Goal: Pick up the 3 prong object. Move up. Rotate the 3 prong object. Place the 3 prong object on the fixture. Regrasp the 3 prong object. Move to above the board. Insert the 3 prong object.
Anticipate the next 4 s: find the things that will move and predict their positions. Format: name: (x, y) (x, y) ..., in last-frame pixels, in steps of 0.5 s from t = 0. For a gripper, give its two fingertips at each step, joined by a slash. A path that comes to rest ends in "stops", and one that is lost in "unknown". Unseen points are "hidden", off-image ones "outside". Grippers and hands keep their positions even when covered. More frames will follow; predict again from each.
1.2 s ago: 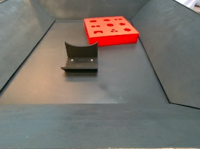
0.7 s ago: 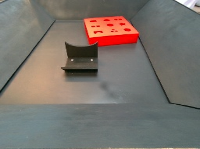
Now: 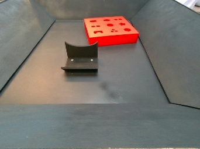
brown three-prong peg: hidden hidden (114, 1) (115, 5) (115, 11) (115, 15) (115, 17) (115, 21) (115, 24)
gripper: outside outside outside (109, 1)/(117, 2) (110, 6)/(117, 7) (112, 11)/(118, 13) (111, 13)/(118, 15) (111, 16)/(117, 18) (112, 22)/(117, 25)

